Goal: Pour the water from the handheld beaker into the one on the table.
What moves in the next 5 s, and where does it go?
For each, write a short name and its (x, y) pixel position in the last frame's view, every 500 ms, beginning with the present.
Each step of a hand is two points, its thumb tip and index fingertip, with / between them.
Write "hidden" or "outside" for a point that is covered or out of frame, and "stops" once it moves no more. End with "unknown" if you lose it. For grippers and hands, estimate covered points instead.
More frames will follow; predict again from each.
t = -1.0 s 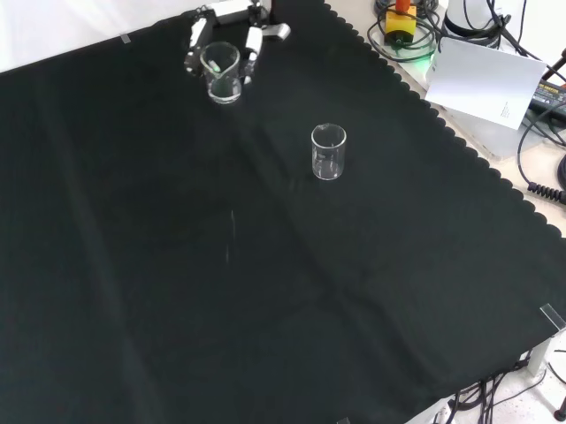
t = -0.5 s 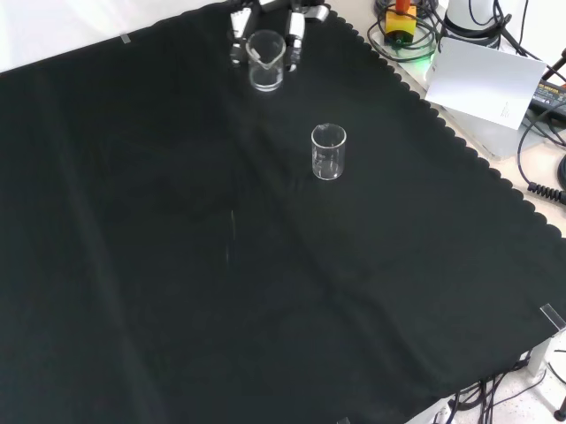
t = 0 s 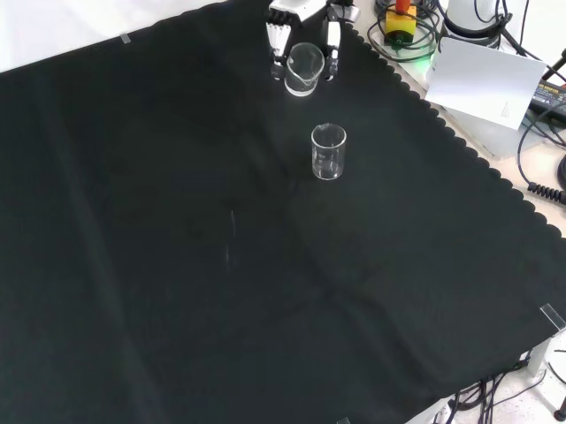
clear glass beaker with spout: (303, 70) (314, 85) (317, 90) (319, 95) (322, 100) (323, 102) (324, 103) (325, 104) stops
white five-fingered robot hand: (329, 78)/(278, 76) (339, 93)/(291, 97) (342, 95)/(294, 103) (345, 97)/(297, 110) (348, 100)/(300, 116) (349, 102)/(300, 117) (348, 104)/(301, 120) (348, 105)/(301, 122) (348, 106)/(302, 123) (349, 105)/(302, 123) (350, 108)/(304, 126)

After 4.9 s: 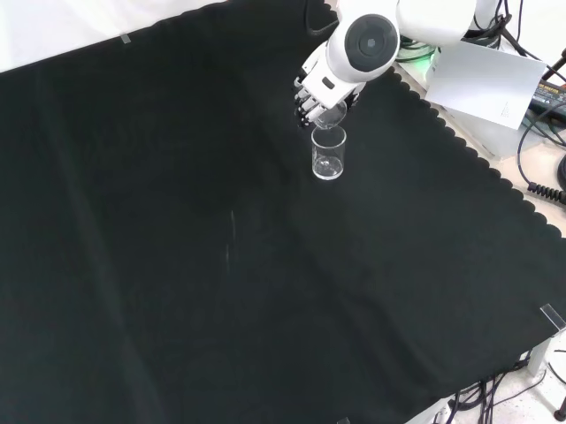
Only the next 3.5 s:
clear glass beaker with spout: (326, 106) (329, 110) (329, 109) (329, 108) (329, 108) (327, 105) (321, 102) (315, 99)
white five-fingered robot hand: (349, 107)/(303, 125) (351, 111)/(307, 131) (350, 110)/(307, 132) (350, 110)/(307, 131) (350, 110)/(307, 131) (349, 107)/(305, 126) (345, 103)/(299, 119) (341, 100)/(292, 113)

